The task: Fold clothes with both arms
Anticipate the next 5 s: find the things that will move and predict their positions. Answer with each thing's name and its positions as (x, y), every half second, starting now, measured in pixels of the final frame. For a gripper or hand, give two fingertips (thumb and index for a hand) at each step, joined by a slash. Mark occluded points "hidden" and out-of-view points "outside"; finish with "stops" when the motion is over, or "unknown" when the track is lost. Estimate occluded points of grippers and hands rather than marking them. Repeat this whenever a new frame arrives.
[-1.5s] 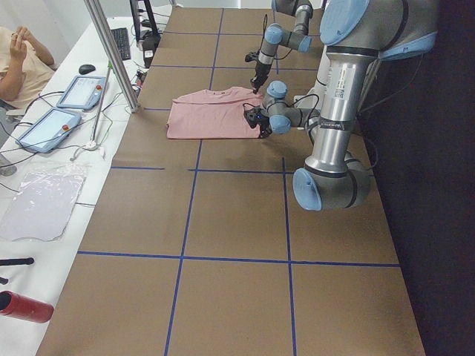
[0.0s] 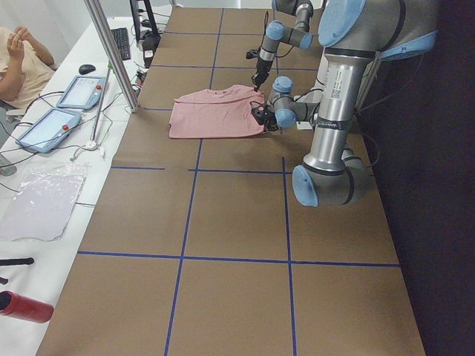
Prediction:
human hand on the left: (21, 42)/(18, 35) (20, 42)/(17, 35) (18, 42)/(15, 35) (18, 41)/(15, 35) (18, 41)/(15, 35) (19, 41)/(16, 34) (21, 42)/(18, 35) (23, 43)/(20, 37) (38, 56)/(40, 52) (44, 60)/(47, 58) (29, 48)/(27, 42)
human hand on the right: (17, 33)/(15, 30) (16, 33)/(14, 30) (15, 33)/(12, 30) (15, 32)/(12, 29) (15, 31)/(12, 28) (16, 30)/(13, 27) (19, 31)/(16, 28) (23, 32)/(20, 29) (30, 37)/(28, 34) (34, 41)/(32, 37) (32, 42)/(29, 37)
robot's left gripper: (265, 130)/(265, 130) (276, 111)/(276, 111) (247, 106)/(247, 106) (216, 114)/(216, 114) (208, 116)/(208, 115) (184, 130)/(183, 125) (177, 128)/(176, 113) (174, 145)/(178, 130) (163, 187)/(175, 169) (165, 221)/(178, 198) (198, 233)/(204, 208)
robot's right gripper: (256, 91)/(256, 91) (271, 78)/(271, 78) (244, 73)/(244, 73) (217, 83)/(217, 83) (213, 81)/(213, 81) (192, 86)/(197, 85) (181, 69)/(192, 67) (187, 47)/(194, 44) (197, 22)/(200, 17) (209, 12)/(211, 7) (217, 16)/(217, 11)

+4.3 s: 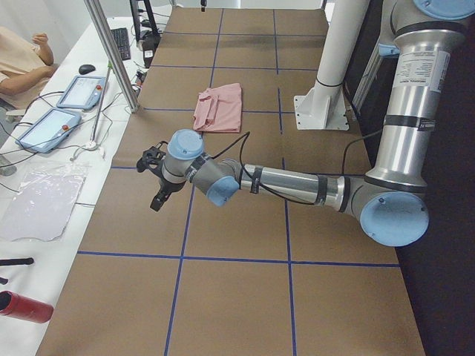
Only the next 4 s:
human hand on the left: (52, 67)/(58, 67) (35, 53)/(35, 48) (29, 48)/(27, 42) (29, 48)/(28, 42) (29, 49)/(28, 43) (29, 48)/(27, 42) (29, 47)/(27, 41) (31, 48)/(29, 42) (32, 49)/(31, 42)
human hand on the right: (35, 41)/(33, 37) (33, 42)/(30, 37) (30, 43)/(27, 38) (28, 43)/(25, 39) (28, 42)/(26, 39) (26, 42)/(23, 39) stops
robot's left gripper: (158, 207)/(173, 187) (184, 228)/(193, 203) (202, 233)/(208, 208) (201, 231)/(208, 205) (195, 234)/(204, 209) (201, 242)/(209, 216) (206, 252)/(213, 226) stops
robot's right gripper: (203, 13)/(205, 8) (213, 14)/(215, 9) (220, 17)/(219, 12) (225, 17)/(224, 12) (225, 16)/(224, 12) (227, 16)/(225, 12) (228, 18)/(226, 13) (233, 10)/(229, 5) (237, 9)/(233, 4)

